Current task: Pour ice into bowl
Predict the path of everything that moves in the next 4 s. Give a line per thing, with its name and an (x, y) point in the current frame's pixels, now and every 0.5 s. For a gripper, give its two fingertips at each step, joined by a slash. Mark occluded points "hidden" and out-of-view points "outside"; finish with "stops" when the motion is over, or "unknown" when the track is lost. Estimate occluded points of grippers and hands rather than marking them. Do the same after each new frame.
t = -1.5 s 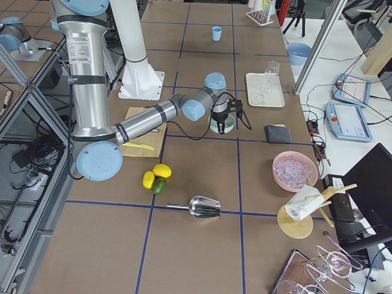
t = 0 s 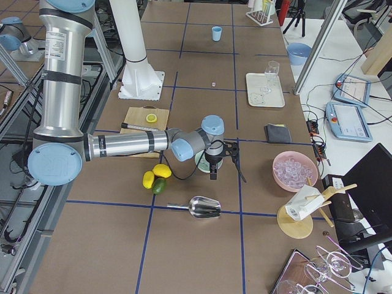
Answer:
robot's right gripper: (214, 165)/(214, 178) (219, 168)/(222, 185) (214, 172)/(217, 192) (214, 176)/(215, 197) (215, 177)/(215, 198) (214, 180)/(213, 202) stops

